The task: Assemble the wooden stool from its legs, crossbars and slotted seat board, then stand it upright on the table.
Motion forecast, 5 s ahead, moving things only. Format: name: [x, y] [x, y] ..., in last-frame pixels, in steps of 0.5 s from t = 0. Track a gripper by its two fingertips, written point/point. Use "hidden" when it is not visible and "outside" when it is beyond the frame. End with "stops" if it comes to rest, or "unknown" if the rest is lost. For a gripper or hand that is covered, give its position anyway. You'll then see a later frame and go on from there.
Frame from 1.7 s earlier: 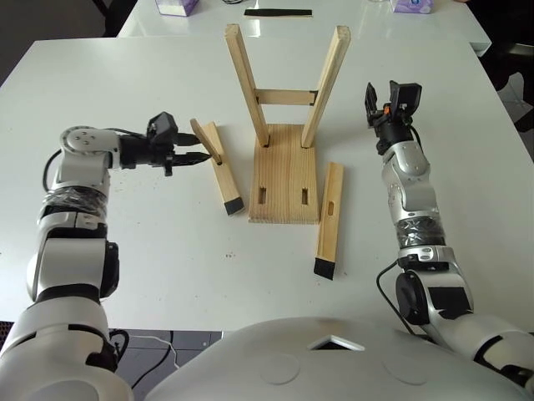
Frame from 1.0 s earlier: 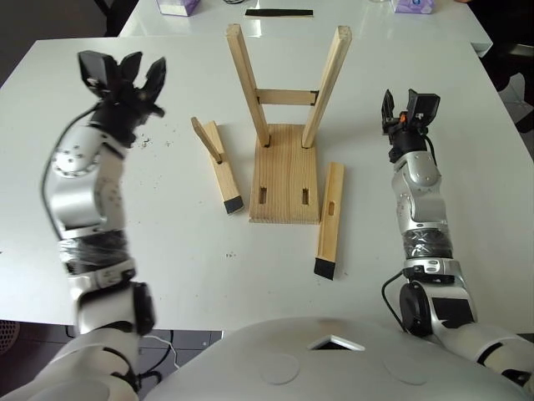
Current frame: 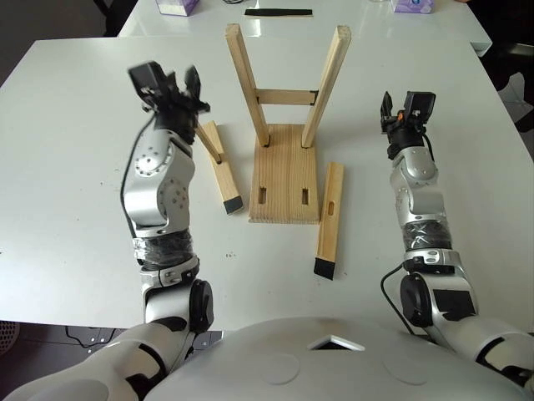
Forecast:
wooden leg with crossbar: [219, 164] [220, 161] [221, 159] [222, 159] [219, 159] [214, 158] [213, 155] [212, 143] [201, 91] [189, 40] [235, 45]
left gripper: [174, 71]/[194, 65] [155, 126]/[176, 121] [153, 169]/[176, 164] [204, 164]/[232, 162] [209, 175]/[236, 174] [209, 181]/[234, 180] [207, 173]/[228, 172] [205, 156]/[224, 153] [191, 92]/[212, 85] [176, 28]/[199, 17] [220, 62]/[243, 73]
right gripper: [386, 91]/[408, 92] [385, 98]/[407, 99] [384, 106]/[405, 106] [381, 115]/[402, 114] [378, 119]/[398, 119] [374, 124]/[395, 123] [372, 123]/[393, 122] [369, 110]/[391, 110] [360, 60]/[388, 60] [351, 10]/[385, 10] [335, 29]/[355, 7]

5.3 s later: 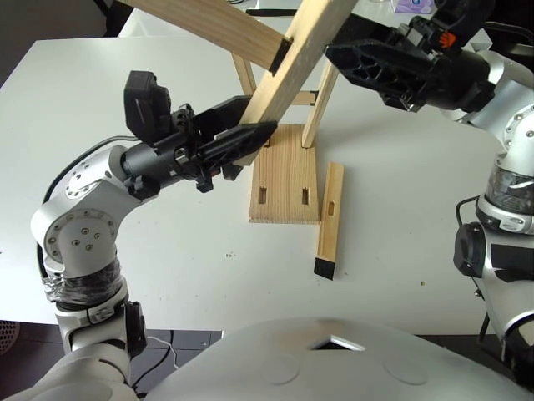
wooden stool seat with two attached legs: [286, 138] [286, 138] [286, 138] [286, 138] [286, 138] [287, 137] [288, 132] [290, 127] [291, 126] [288, 128] [285, 126]
wooden leg with crossbar: [271, 57] [288, 71] [289, 67] [300, 62] [340, 76] [339, 143] [336, 141] [332, 141] [325, 147] [321, 150] [320, 146]
left gripper: [255, 97]/[278, 124] [269, 115]/[289, 145] [268, 112]/[288, 145] [255, 117]/[275, 148] [199, 139]/[219, 145] [162, 106]/[184, 95] [157, 112]/[178, 101] [158, 117]/[178, 106] [167, 123]/[188, 111] [173, 122]/[194, 112] [155, 129]/[176, 118]
right gripper: [325, 51]/[334, 12] [305, 60]/[292, 32] [303, 56]/[293, 31] [307, 55]/[303, 32] [329, 83]/[334, 58] [327, 157]/[329, 134] [325, 155]/[326, 131] [320, 154]/[322, 131] [313, 160]/[316, 137] [308, 169]/[311, 146] [312, 178]/[322, 156]

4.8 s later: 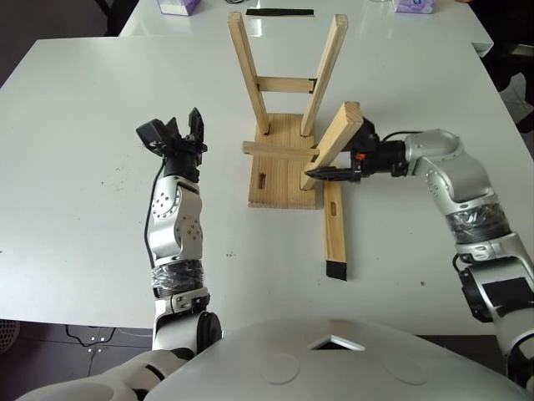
slotted wooden leg with black tip: [335, 221] [335, 221] [335, 220] [337, 219] [343, 212] [350, 206] [350, 206] [352, 205] [358, 195] [435, 110] hidden
left gripper: [174, 117]/[195, 107] [126, 147]/[147, 134] [98, 179]/[118, 162] [85, 210]/[103, 189] [84, 222]/[101, 199] [90, 215]/[107, 193] [92, 204]/[108, 182] [97, 187]/[116, 167] [82, 172]/[100, 152] [67, 144]/[85, 128] outside
right gripper: [305, 172]/[310, 149] [324, 186]/[340, 167] [328, 203]/[348, 183] [324, 221]/[341, 199] [330, 215]/[348, 194] [336, 212]/[358, 192] [330, 225]/[358, 206] [340, 216]/[365, 206] [348, 206]/[370, 200] [416, 126]/[439, 124] outside

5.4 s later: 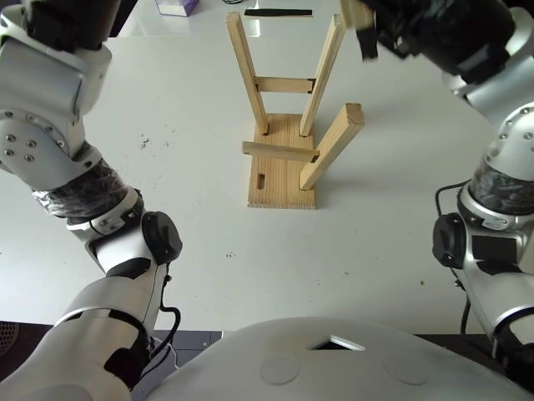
wooden leg with crossbar: [321, 147] [321, 147] [321, 147] [321, 147] [321, 147] [321, 147] [321, 147] [346, 139] [352, 137] [350, 138] [346, 141]
slotted wooden leg with black tip: [357, 13] [326, 23] [295, 33] [280, 41] [275, 48] [240, 28] [175, 104] [211, 150] [233, 140] [238, 144] [240, 150]
left gripper: outside outside [250, 0]/[284, 0] [252, 0]/[285, 0] [255, 0]/[288, 0] [194, 0]/[230, 0] [170, 82]/[191, 94] [221, 129]/[233, 145] [245, 119]/[255, 137] [251, 124]/[260, 143] [255, 132]/[263, 152]
right gripper: [338, 0]/[359, 0] [326, 38]/[343, 19] [315, 77]/[328, 39] [310, 98]/[322, 51] [310, 107]/[323, 59] [328, 50]/[331, 15] [349, 15]/[374, 0] [341, 16]/[370, 0] [342, 16]/[370, 0] [360, 11]/[387, 0] [370, 7]/[397, 0]

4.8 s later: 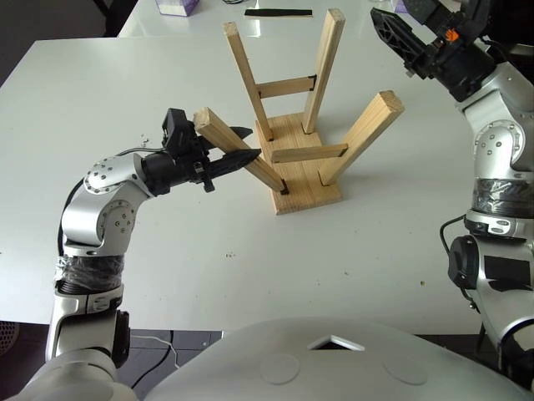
wooden stool seat with two attached legs: [293, 128] [290, 129] [285, 127] [278, 124] [278, 121] [283, 119] [287, 115] [289, 114] [287, 116] [289, 116] [292, 114]
wooden leg with crossbar: [349, 140] [343, 142] [330, 146] [324, 135] [330, 127] [343, 122] [345, 120] [345, 119] [344, 121] [347, 121] [350, 120]
slotted wooden leg with black tip: [239, 150] [241, 150] [240, 149] [243, 149] [249, 147] [257, 146] [261, 141] [260, 139] [259, 141] [262, 141] [264, 137]
left gripper: [253, 131]/[262, 150] [258, 132]/[264, 155] [259, 134]/[264, 158] [259, 133]/[267, 155] [263, 131]/[273, 153] [271, 130]/[281, 152] [276, 128]/[283, 150] [274, 125]/[281, 149] [274, 128]/[281, 152] [276, 128]/[283, 151] [279, 124]/[285, 148]
right gripper: [372, 8]/[399, 0] [366, 4]/[394, 0] [338, 47]/[366, 23] [288, 59]/[306, 41] [270, 66]/[281, 55] [305, 45]/[312, 43] [363, 66]/[369, 64] [417, 68]/[423, 65] [379, 106]/[384, 103] [298, 162]/[303, 159] [291, 149]/[295, 147]

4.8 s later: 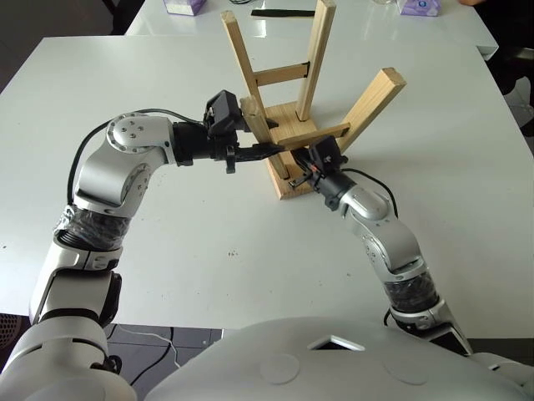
wooden stool seat with two attached legs: [292, 114] [293, 114] [292, 113] [291, 113] [289, 111] [288, 107] [287, 106] [279, 102] [279, 103] [281, 101] [275, 118]
wooden leg with crossbar: [350, 120] [350, 120] [348, 119] [346, 118] [343, 116] [341, 109] [340, 108] [332, 103] [331, 106] [332, 106] [315, 133]
slotted wooden leg with black tip: [264, 137] [264, 137] [264, 137] [264, 138] [261, 136] [265, 130] [265, 129] [256, 125] [253, 126] [257, 124] [236, 140]
left gripper: [279, 124]/[285, 148] [279, 124]/[285, 148] [278, 125]/[285, 148] [278, 126]/[284, 149] [275, 124]/[280, 146] [277, 119]/[285, 139] [277, 118]/[285, 137] [266, 114]/[276, 133] [264, 114]/[274, 134] [269, 112]/[276, 132] [251, 129]/[256, 152]
right gripper: [290, 149]/[295, 146] [292, 150]/[296, 147] [291, 152]/[295, 150] [290, 155]/[294, 152] [292, 75]/[297, 72] [287, 79]/[292, 76] [289, 93]/[294, 89] [278, 87]/[283, 84] [277, 82]/[281, 79] [424, 29]/[430, 26] [333, 138]/[337, 132]

